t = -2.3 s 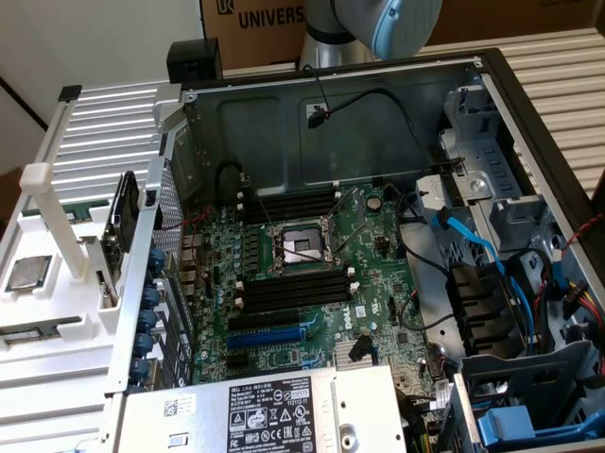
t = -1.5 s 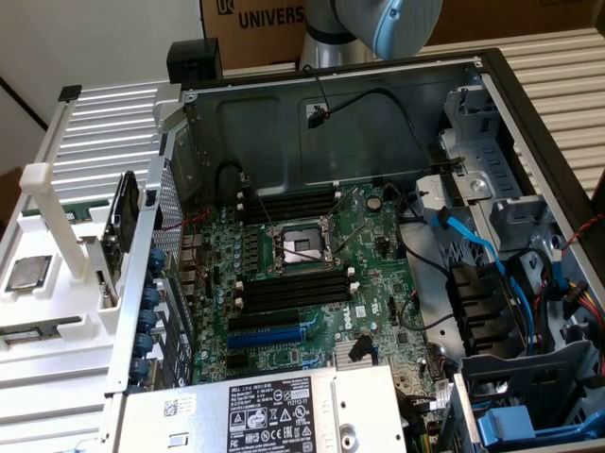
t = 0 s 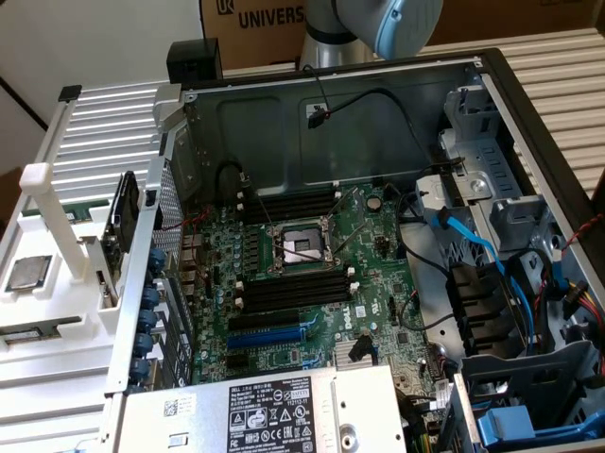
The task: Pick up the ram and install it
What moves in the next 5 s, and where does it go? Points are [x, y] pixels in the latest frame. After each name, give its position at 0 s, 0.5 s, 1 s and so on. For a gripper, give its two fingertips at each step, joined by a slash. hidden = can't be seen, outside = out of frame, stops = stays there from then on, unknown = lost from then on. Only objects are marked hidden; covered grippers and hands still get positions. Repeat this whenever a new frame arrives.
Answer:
black robot gripper: outside outside outside outside outside [0, 273]/[4, 263] [3, 281]/[7, 271] [6, 289]/[11, 278] [9, 297]/[15, 284] [12, 305]/[19, 291] [16, 316]/[23, 300]

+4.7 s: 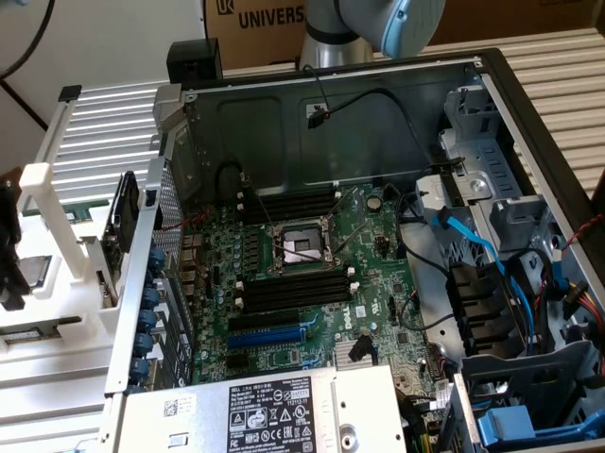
black robot gripper: [13, 309]/[21, 293] [18, 318]/[24, 302] [21, 321]/[27, 306] [26, 323]/[30, 308] [28, 326]/[33, 311] [30, 330]/[35, 314] [32, 331]/[36, 316] [34, 332]/[38, 317] [36, 334]/[40, 319] stops

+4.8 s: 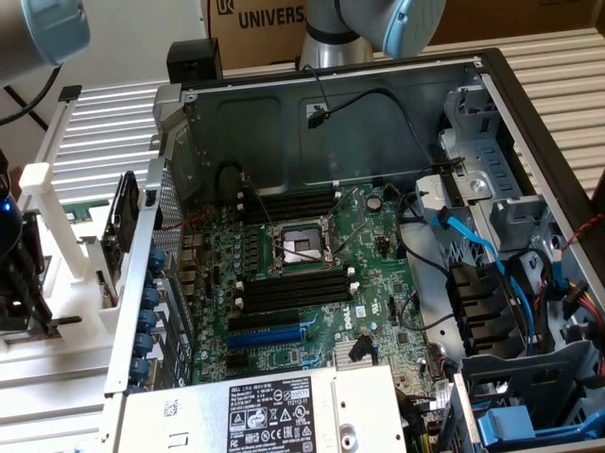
green RAM stick: [38, 329] [38, 329] [38, 329] [38, 329] [37, 325] [34, 318] [27, 306] [21, 294] [14, 279] [8, 265] [4, 257]
black robot gripper: [38, 335]/[42, 321] [40, 336]/[43, 322] [41, 336]/[44, 323] [41, 333]/[43, 326] [39, 326]/[40, 323] [33, 318]/[34, 314] [25, 306]/[27, 301] [18, 292]/[20, 288] [11, 278]/[13, 273] [4, 263]/[6, 259] [0, 255]/[2, 250]

